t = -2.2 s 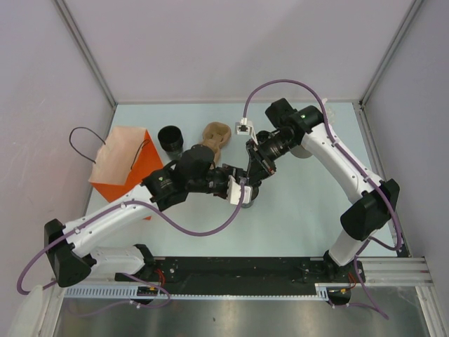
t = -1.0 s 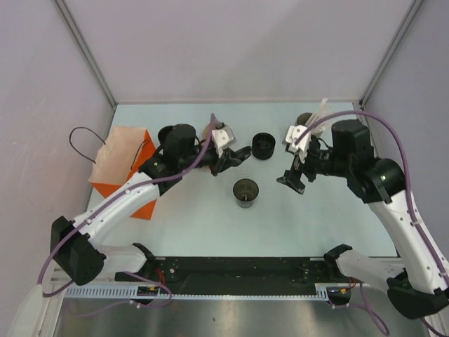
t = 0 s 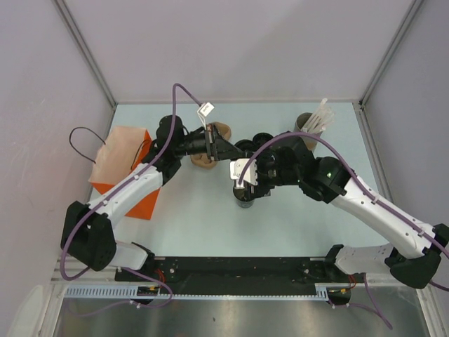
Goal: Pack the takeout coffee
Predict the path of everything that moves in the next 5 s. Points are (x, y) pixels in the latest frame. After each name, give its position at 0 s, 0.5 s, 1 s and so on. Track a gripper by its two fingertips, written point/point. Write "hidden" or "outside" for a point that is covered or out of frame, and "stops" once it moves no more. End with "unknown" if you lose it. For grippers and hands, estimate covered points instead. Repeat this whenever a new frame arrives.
black cup lid: (244, 151) (244, 151) (244, 151) (247, 152) (253, 155) (267, 152) (258, 166) (246, 188) stops
robot's left gripper: (243, 153)/(244, 153) (244, 153)/(244, 153) (243, 154)/(244, 154) (242, 154)/(243, 154) (227, 135)/(230, 136) (215, 125)/(224, 139) (212, 154)/(221, 177) (206, 160)/(213, 186) (203, 170)/(209, 197) stops
robot's right gripper: (245, 186)/(244, 164) (244, 175)/(244, 162) (245, 172)/(245, 164) (244, 168)/(244, 166) (253, 171)/(253, 170) (270, 159)/(270, 157) (260, 169)/(261, 167) (249, 189)/(249, 188) (246, 191)/(246, 190) stops

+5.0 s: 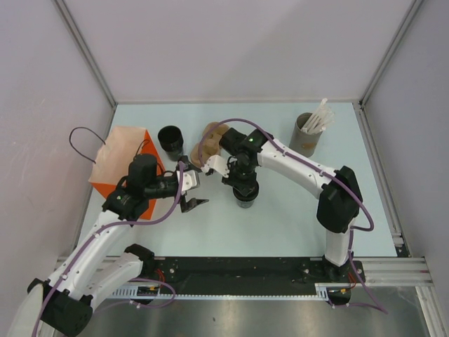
robot's left gripper: (203, 172)/(208, 199) (203, 174)/(208, 201) (203, 174)/(208, 201) (203, 175)/(208, 202) (203, 175)/(208, 202) (203, 175)/(208, 201) (207, 173)/(212, 199) (217, 163)/(224, 187) (234, 163)/(242, 182) (242, 172)/(248, 187) (239, 178)/(246, 191)
robot's right gripper: (245, 194)/(245, 193) (244, 195)/(244, 194) (244, 196)/(245, 195) (245, 197)/(245, 196) (244, 198)/(245, 195) (242, 196)/(243, 191) (251, 178)/(256, 162) (274, 157)/(292, 134) (275, 169)/(292, 149) (280, 170)/(298, 152) (280, 171)/(297, 153)

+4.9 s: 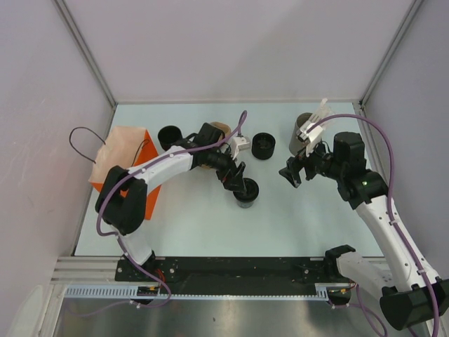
robot's right gripper: (280, 171)/(297, 153) (280, 171)/(297, 153) (278, 173)/(293, 155) (266, 175)/(274, 165) (261, 178)/(264, 176) (258, 179)/(261, 178) (255, 181)/(257, 179) (252, 178)/(254, 177) stops

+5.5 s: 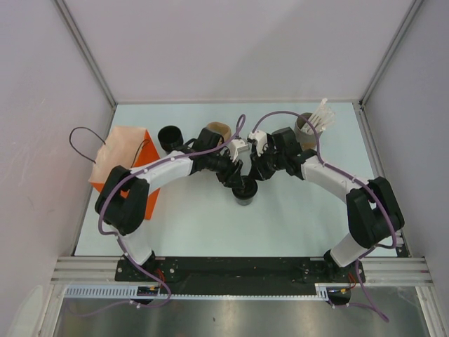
robot's right gripper: (249, 179)/(251, 178) (249, 180)/(251, 177) (256, 181)/(261, 176) (259, 181)/(264, 177) (258, 187)/(263, 184) (257, 187)/(261, 185) (258, 184)/(262, 183) (254, 185)/(259, 183) stops

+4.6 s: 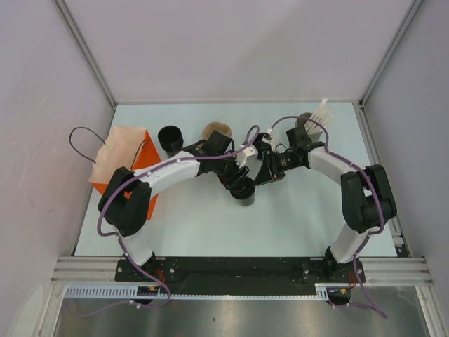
dark coffee cup: (243, 192) (244, 192) (244, 192) (244, 192) (244, 193) (243, 193) (243, 193) (241, 194) (237, 196) (232, 199) (231, 199)
black cup lid: (243, 187) (242, 188) (242, 188) (243, 188) (244, 190) (244, 191) (243, 190) (241, 190) (245, 192) (250, 193) (252, 189)
robot's left gripper: (238, 181)/(242, 189) (238, 181)/(242, 189) (238, 181)/(243, 190) (238, 181)/(243, 190) (239, 182)/(244, 191) (239, 182)/(244, 192) (240, 182)/(244, 192) (237, 180)/(242, 191) (235, 178)/(241, 189) (234, 173)/(240, 184) (230, 174)/(236, 185)
robot's right gripper: (253, 184)/(256, 184) (254, 183)/(256, 184) (255, 182)/(258, 183) (253, 184)/(255, 185) (255, 187)/(256, 188) (256, 187)/(256, 188) (255, 187)/(256, 187) (253, 187)/(254, 187) (252, 187)/(253, 188) (258, 195)/(259, 195) (263, 184)/(264, 184)

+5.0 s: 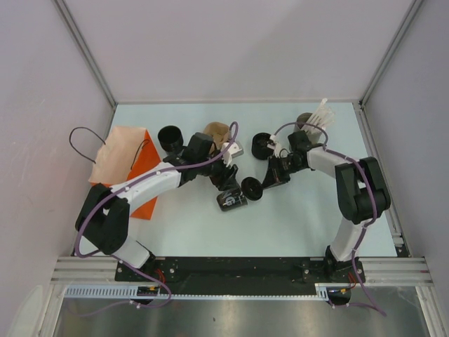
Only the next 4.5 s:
dark coffee cup: (232, 199) (230, 194) (227, 190) (225, 186) (224, 185) (228, 173) (231, 174) (235, 175) stops
robot's left gripper: (231, 175)/(238, 185) (228, 174)/(234, 184) (220, 178)/(226, 188) (214, 184)/(220, 193) (214, 184)/(220, 193) (203, 173)/(210, 182) (191, 147)/(201, 159) (179, 139)/(191, 152) (179, 141)/(191, 154) (180, 143)/(192, 156)
robot's right gripper: (262, 187)/(262, 187) (266, 175)/(267, 175) (258, 175)/(262, 172) (234, 183)/(238, 180) (232, 183)/(233, 182) (232, 174)/(233, 174) (233, 179)/(233, 179) (240, 183)/(240, 183) (238, 185)/(239, 178) (241, 167)/(247, 153)

